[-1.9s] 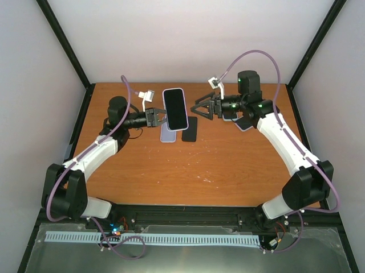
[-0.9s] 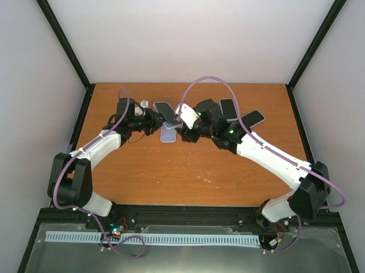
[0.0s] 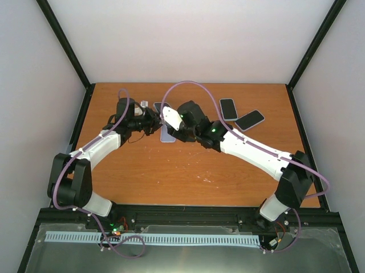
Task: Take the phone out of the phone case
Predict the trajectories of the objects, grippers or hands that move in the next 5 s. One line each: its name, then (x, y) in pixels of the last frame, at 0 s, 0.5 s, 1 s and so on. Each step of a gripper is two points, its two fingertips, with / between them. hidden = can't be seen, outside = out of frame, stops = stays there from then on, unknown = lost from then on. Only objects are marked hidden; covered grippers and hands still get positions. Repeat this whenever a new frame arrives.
lavender phone case: (168, 115) (167, 114) (166, 114) (166, 114) (168, 114) (165, 114) (160, 113) (153, 119) (150, 126) (151, 129) (151, 131)
black phone: (168, 114) (167, 113) (166, 113) (166, 114) (168, 111) (184, 96) (200, 92) (211, 100) (217, 105) (218, 105) (215, 101)
robot's left gripper: (167, 119)/(168, 118) (167, 118)/(168, 117) (167, 119)/(167, 117) (167, 119)/(167, 117) (166, 119)/(167, 117) (163, 120)/(164, 119) (163, 119)/(164, 119) (148, 124)/(149, 123) (148, 133)/(149, 133) (144, 134)/(148, 133) (137, 131)/(146, 128)
robot's right gripper: (169, 127)/(175, 116) (170, 123)/(175, 112) (168, 120)/(172, 110) (169, 116)/(169, 115) (172, 112)/(173, 110) (186, 95)/(187, 94) (208, 93)/(209, 92) (216, 104)/(217, 103) (220, 108)/(221, 107) stops

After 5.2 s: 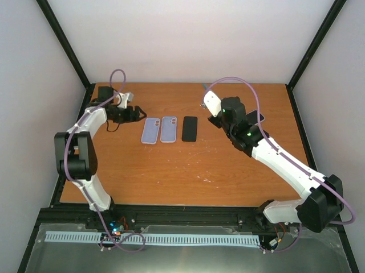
black phone: (212, 97) (200, 90) (187, 86) (166, 96) (160, 99) (160, 101) (159, 103) (160, 108) (166, 115) (171, 120) (175, 124)
robot's left gripper: (133, 118)/(145, 116) (135, 91)/(145, 89) (142, 91)/(143, 85) (145, 92)/(145, 87) (147, 95)/(147, 93) (147, 95)/(147, 94) (147, 93)/(147, 93) (149, 99)/(149, 99) (159, 106)/(159, 107) (163, 111)/(163, 112) (166, 112)/(166, 113)
robot's right gripper: (216, 101)/(217, 100) (206, 89)/(207, 87) (189, 96)/(189, 95) (168, 107)/(168, 106) (163, 111)/(162, 111) (166, 117)/(166, 111) (177, 126)/(180, 110) (185, 129)/(196, 106) (188, 127)/(200, 112) (182, 126)/(188, 120) (181, 124)/(182, 123)

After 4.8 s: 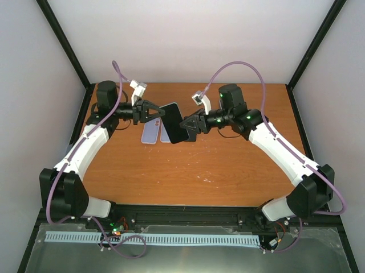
black phone: (174, 123) (176, 124) (188, 121) (200, 122) (211, 125) (211, 127) (211, 128) stops
phone in lilac case: hidden hidden (250, 121) (250, 121) (250, 121) (250, 121) (250, 121) (250, 121) (251, 120) (253, 116) (254, 113)
robot's left gripper: (165, 112)/(165, 113) (167, 112)/(166, 113) (167, 105)/(167, 113) (165, 101)/(168, 109) stops
robot's right gripper: (180, 125)/(184, 122) (181, 125)/(182, 124) (191, 122)/(192, 122) (210, 121)/(211, 121) (215, 125)/(216, 125) (214, 127)/(215, 127) (213, 128)/(215, 129) (212, 126)/(218, 131) (214, 123)/(226, 129) (225, 121)/(239, 127) (234, 110)/(250, 113)

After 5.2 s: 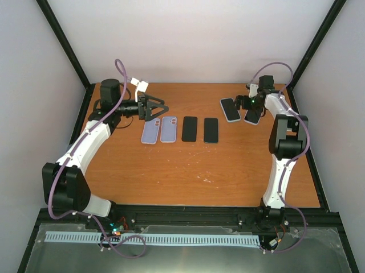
phone in light blue case: (230, 110) (230, 110) (229, 110) (230, 110) (234, 106) (228, 101) (195, 100) (186, 102) (177, 105) (173, 106) (174, 110)
robot's left gripper: (164, 103)/(168, 109) (165, 103)/(168, 109) (165, 103)/(168, 109) (163, 101)/(168, 106) (155, 103)/(165, 105) (156, 104)/(165, 104) (157, 102)/(163, 101) (158, 101)/(161, 100) (160, 103)/(161, 102) stops
robot's right gripper: (232, 106)/(248, 108) (225, 114)/(242, 112) (222, 117)/(237, 113) (225, 116)/(238, 113) (228, 112)/(242, 109) (223, 109)/(238, 105) (194, 113)/(207, 103) (178, 123)/(190, 108) (179, 122)/(191, 107) (176, 121)/(188, 106) (175, 123)/(189, 105)

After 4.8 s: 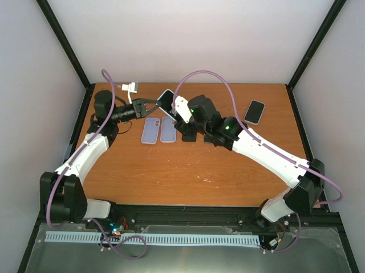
phone in light blue case: (173, 106) (176, 117) (181, 128) (184, 134) (186, 133) (183, 126) (182, 128) (187, 135) (192, 141) (194, 147) (194, 150)
robot's left gripper: (161, 104)/(161, 103) (162, 110)/(162, 110) (167, 117)/(167, 118) (173, 123)/(173, 125) (174, 123)/(174, 124) (165, 113)/(165, 114) (163, 113)/(163, 113) (163, 111)/(163, 115) (165, 106)/(165, 119) (177, 126)/(176, 140) (183, 142)/(183, 144)
robot's right gripper: (176, 121)/(188, 106) (182, 122)/(197, 103) (189, 129)/(198, 114) (184, 138)/(189, 128) (185, 139)/(188, 130) (191, 136)/(194, 132) (190, 128)/(193, 123) (191, 130)/(191, 129) (202, 144)/(202, 142) (205, 153)/(205, 151) (206, 153)/(206, 151)

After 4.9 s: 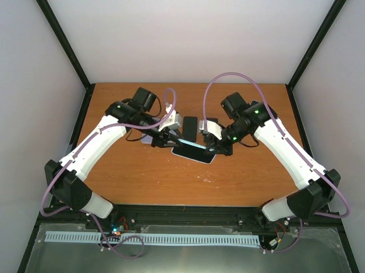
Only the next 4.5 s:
phone in light blue case: (194, 151) (195, 144) (187, 111) (182, 95) (181, 91) (181, 94) (183, 103) (185, 113) (188, 123) (189, 124)
robot's left gripper: (183, 140)/(182, 146) (183, 135)/(183, 137) (169, 105)/(169, 107) (164, 95)/(164, 96) (162, 91)/(162, 92) (163, 94)/(163, 94) (163, 98)/(164, 104) (166, 100)/(166, 111) (177, 116)/(176, 125) (182, 124)/(181, 128)
robot's right gripper: (205, 153)/(206, 151) (204, 145)/(206, 133) (209, 106)/(218, 94) (209, 88)/(213, 84) (199, 90)/(200, 87) (197, 88)/(197, 88) (197, 95)/(198, 94) (200, 110)/(200, 109) (201, 116)/(201, 114) (201, 116)/(201, 114)

